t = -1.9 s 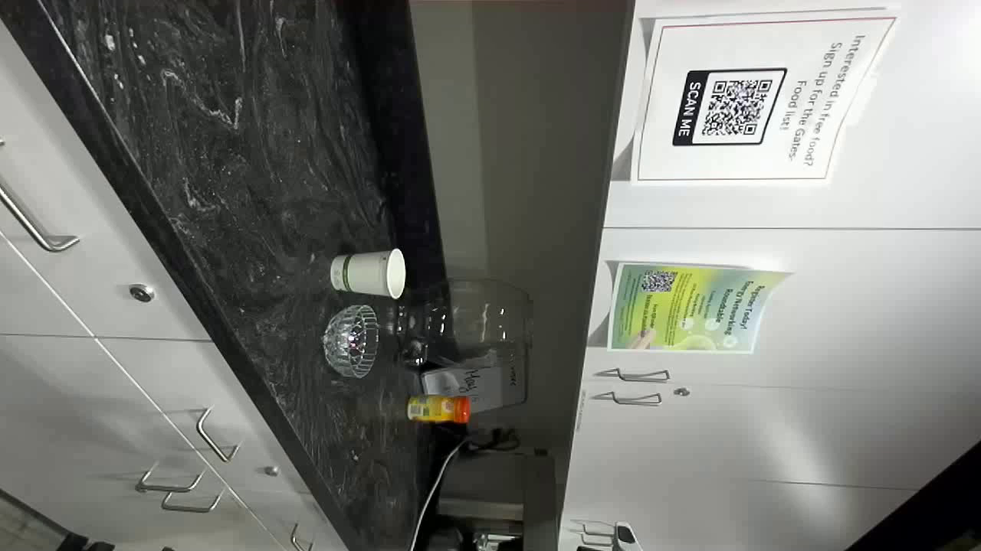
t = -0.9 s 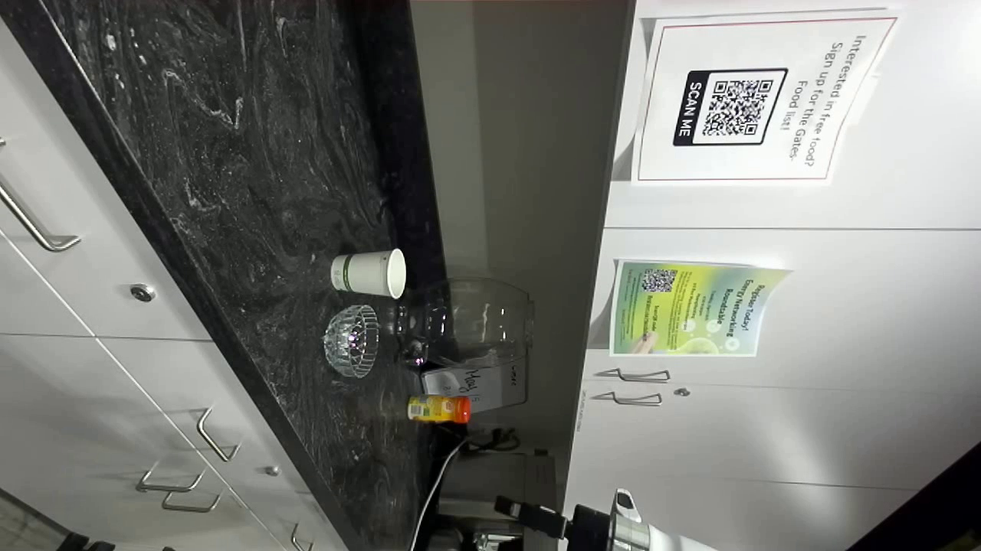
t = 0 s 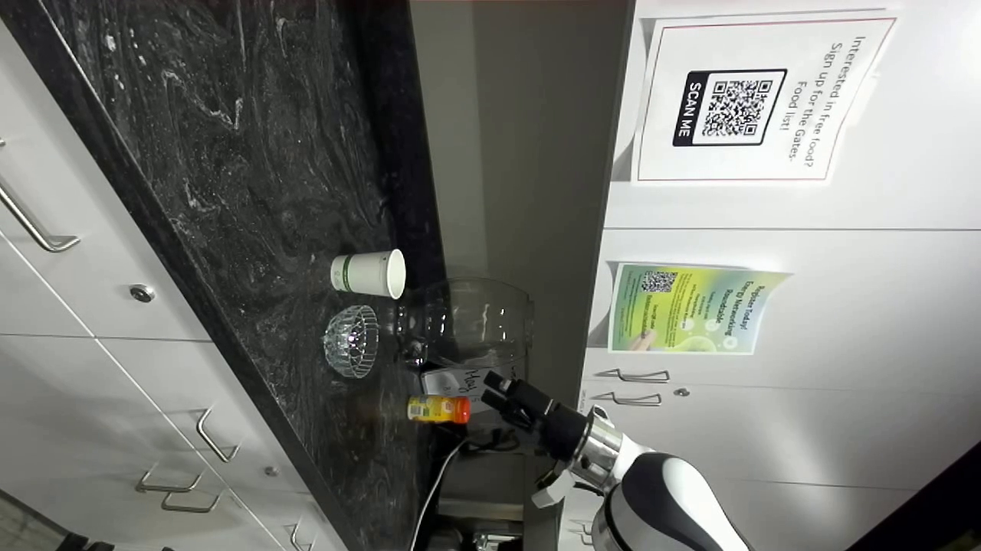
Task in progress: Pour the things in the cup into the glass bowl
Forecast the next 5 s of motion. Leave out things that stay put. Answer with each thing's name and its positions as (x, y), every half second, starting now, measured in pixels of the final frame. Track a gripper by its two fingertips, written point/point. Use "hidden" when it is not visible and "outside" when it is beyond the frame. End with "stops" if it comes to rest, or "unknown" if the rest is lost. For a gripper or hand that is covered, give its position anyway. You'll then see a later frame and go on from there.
gripper: (486, 394)/(488, 378) (486, 393)/(487, 377) (483, 358)/(480, 338) (463, 326)/(457, 303) (439, 296)/(434, 271) (424, 290)/(417, 265) (420, 287)/(410, 261) (416, 278)/(406, 250) (402, 274)/(390, 245) (389, 263)/(379, 242) (379, 250)/(377, 246)

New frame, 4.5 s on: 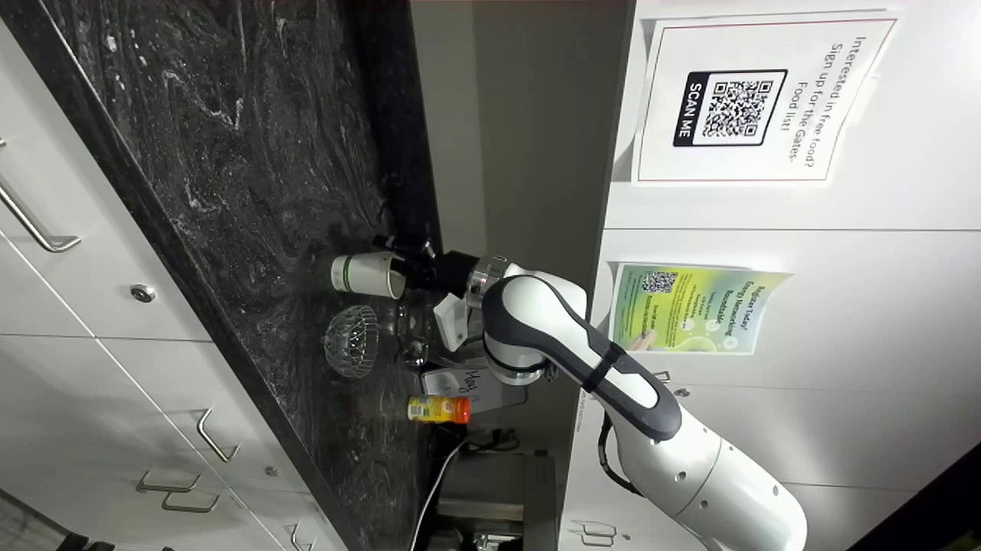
white paper cup with green stripe: (369, 274) (372, 265) (375, 256) (379, 253) (393, 260) (401, 275) (404, 295) (404, 316) (407, 320) stops
gripper: (388, 262)/(378, 242) (379, 249)/(377, 246) (384, 241)/(383, 240) (398, 240)/(398, 238) (412, 250)/(412, 249) (427, 268)/(427, 267) (423, 300)/(424, 299) (429, 317)/(430, 316) (428, 316)/(429, 315) (436, 323)/(438, 323) (437, 324)/(439, 324)

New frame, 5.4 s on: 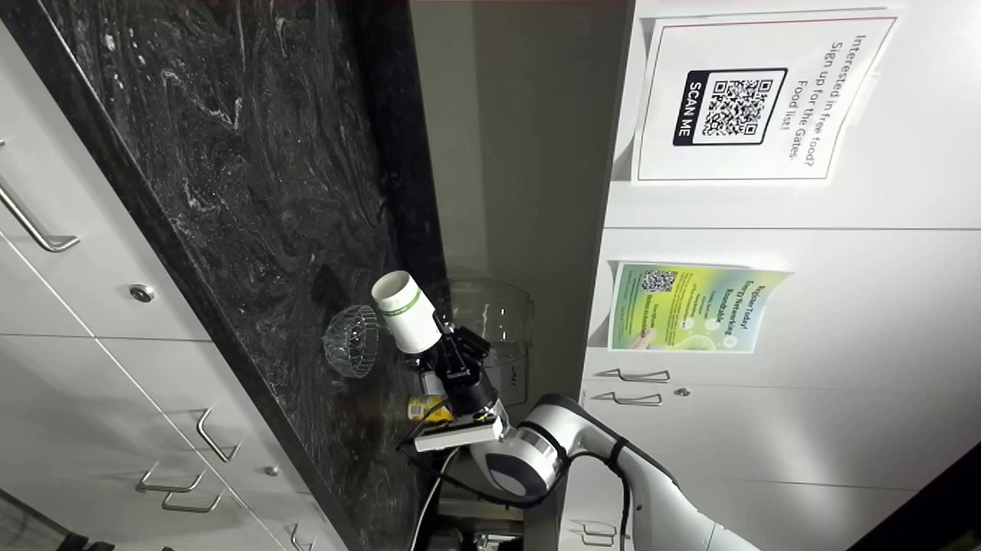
white paper cup with green stripe: (406, 312) (397, 306) (397, 303) (400, 303) (400, 302) (408, 307) (416, 312) (420, 314) (424, 315) (431, 315) (433, 314)
gripper: (431, 315)/(433, 315) (417, 309)/(418, 308) (421, 308)/(423, 308) (423, 310)/(425, 310) (420, 309)/(422, 309) (428, 313)/(430, 313) (441, 323)/(443, 323) (440, 324)/(442, 324) (445, 324)/(446, 324) stops

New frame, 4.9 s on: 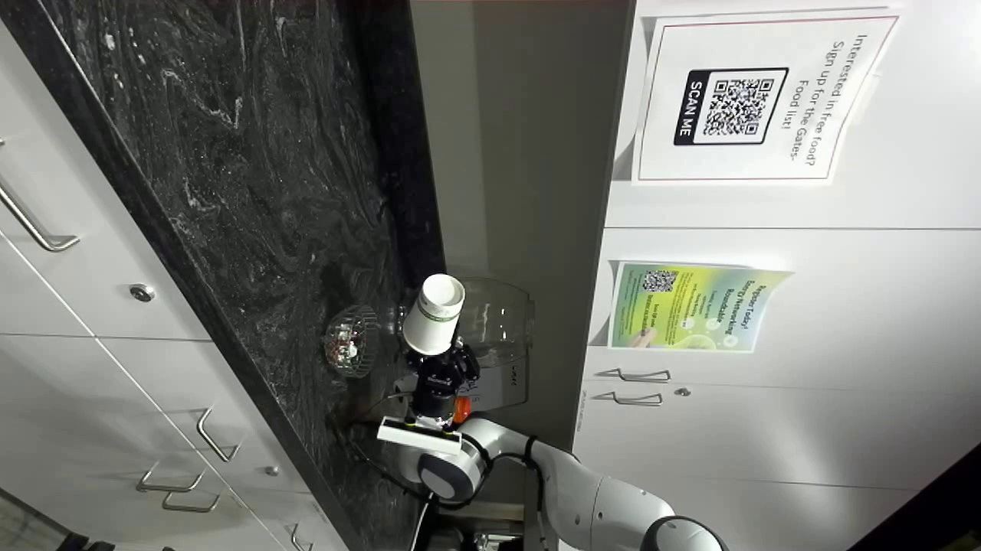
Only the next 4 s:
white paper cup with green stripe: (434, 315) (429, 307) (428, 298) (410, 301) (384, 311) (366, 315) (358, 307) (357, 300) (355, 296)
gripper: (452, 325)/(454, 326) (451, 315)/(452, 316) (457, 299)/(459, 299) (441, 300)/(443, 299) (409, 301)/(410, 300) (388, 303)/(388, 302) (380, 291)/(380, 290) (382, 287)/(381, 272) (407, 297)/(409, 264)

